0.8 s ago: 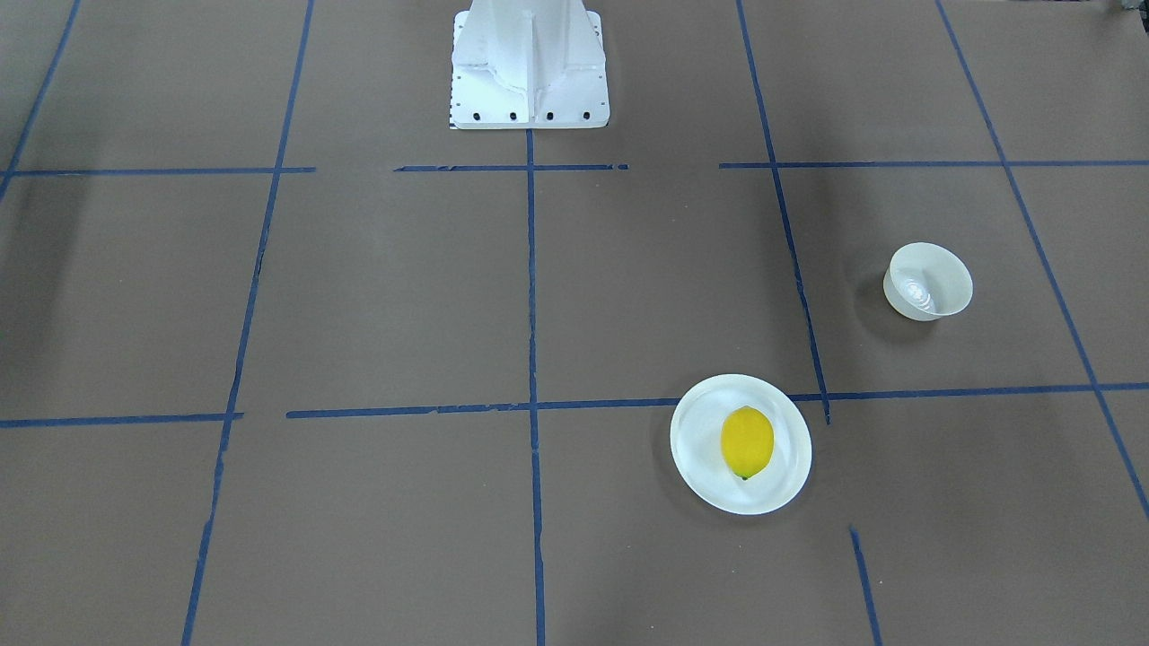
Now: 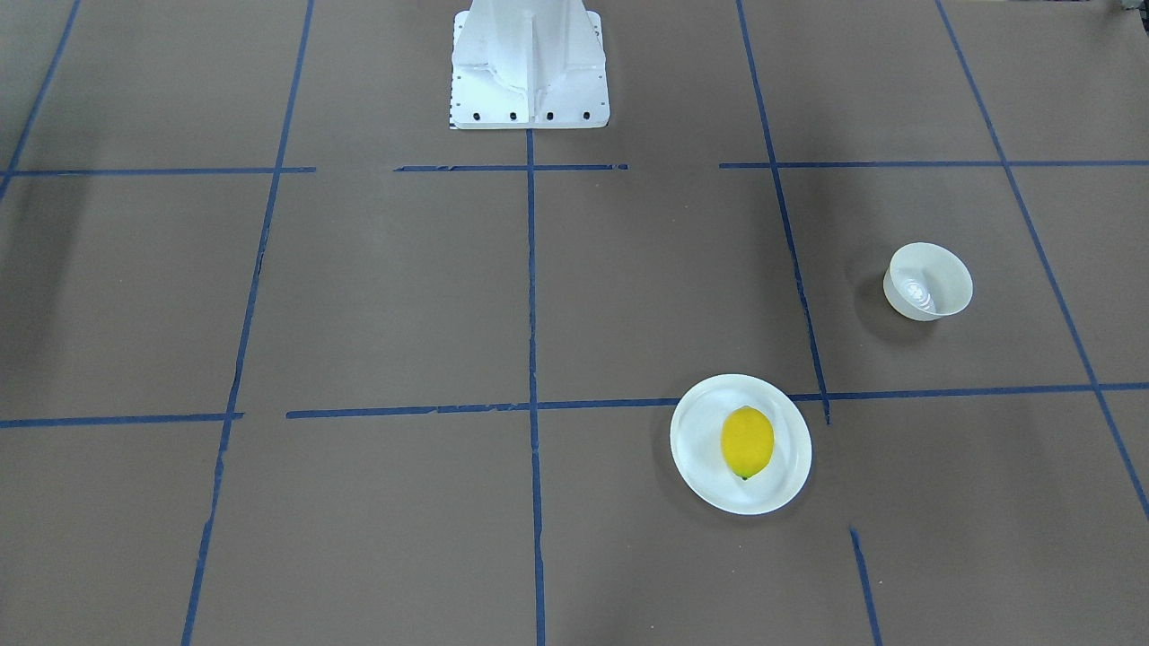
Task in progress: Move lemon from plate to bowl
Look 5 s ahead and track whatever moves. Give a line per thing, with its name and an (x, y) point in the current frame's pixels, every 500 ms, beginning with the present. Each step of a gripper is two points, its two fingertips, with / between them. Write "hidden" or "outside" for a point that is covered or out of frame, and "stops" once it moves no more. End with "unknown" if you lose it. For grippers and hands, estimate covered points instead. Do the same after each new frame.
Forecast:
yellow lemon: (747, 441) (747, 441) (747, 441) (747, 441) (747, 441) (747, 441) (747, 441) (750, 443) (756, 447) (811, 395) (888, 322)
robot's left gripper: outside outside/(1116, 233) (994, 311)/(929, 287) (883, 378)/(816, 358) (830, 434)/(763, 418) (788, 450)/(725, 437) (777, 447)/(714, 435) (774, 450)/(716, 439) (769, 450)/(723, 442) (817, 415)/(772, 409) (922, 304)/(880, 296)

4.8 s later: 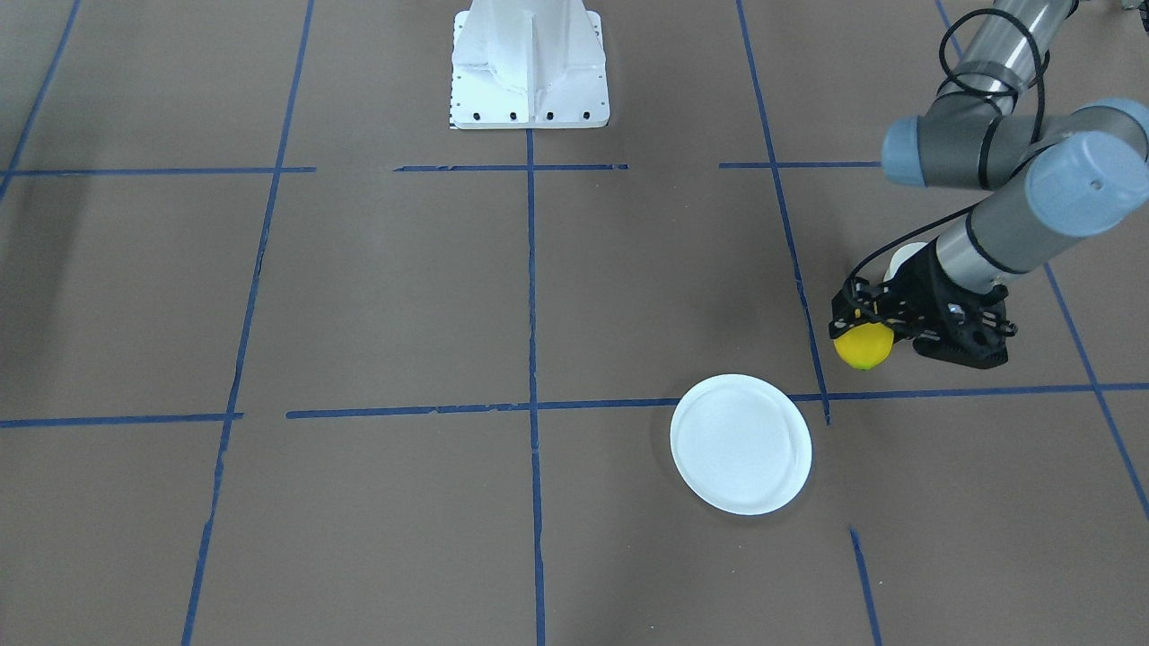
yellow lemon: (864, 341) (918, 299) (950, 272) (941, 269) stops
robot's left gripper: (874, 345)/(831, 336) (957, 280)/(916, 274) (961, 274)/(921, 268) (970, 274)/(915, 267) (987, 273)/(928, 263) (1146, 260)/(1076, 248) outside outside outside outside outside

